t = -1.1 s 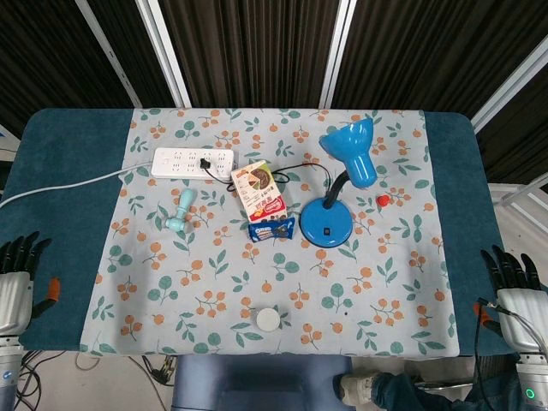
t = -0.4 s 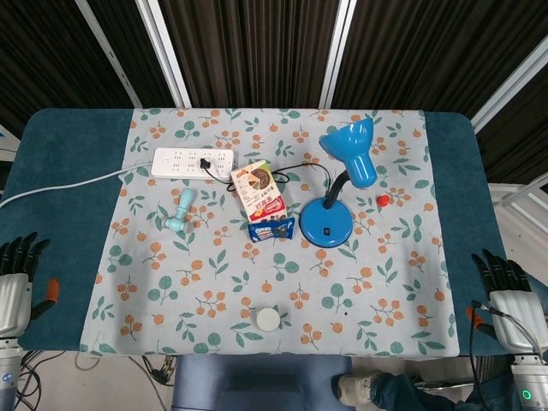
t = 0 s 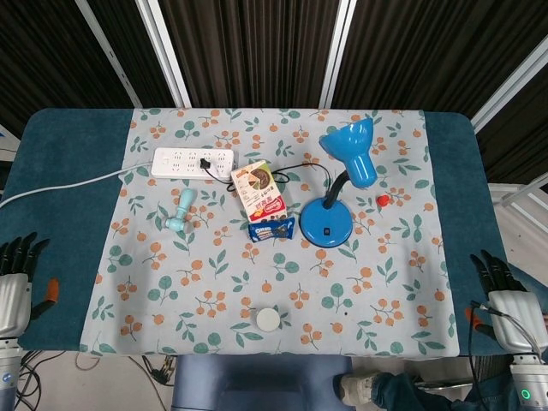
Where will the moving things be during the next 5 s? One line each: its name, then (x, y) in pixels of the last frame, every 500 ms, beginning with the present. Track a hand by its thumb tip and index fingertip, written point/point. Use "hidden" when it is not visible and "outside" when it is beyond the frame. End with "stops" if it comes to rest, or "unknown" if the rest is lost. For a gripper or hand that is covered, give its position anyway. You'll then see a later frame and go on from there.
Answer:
right robot hand: (467, 309)/(471, 255) (431, 307)/(427, 253) (369, 272)/(356, 237) (344, 266)/(329, 235) (339, 260)/(325, 232) (342, 257)/(325, 231) (342, 257)/(325, 231) (342, 258)/(324, 230) (341, 256)/(323, 230) (359, 265)/(345, 222) (427, 290)/(426, 238)

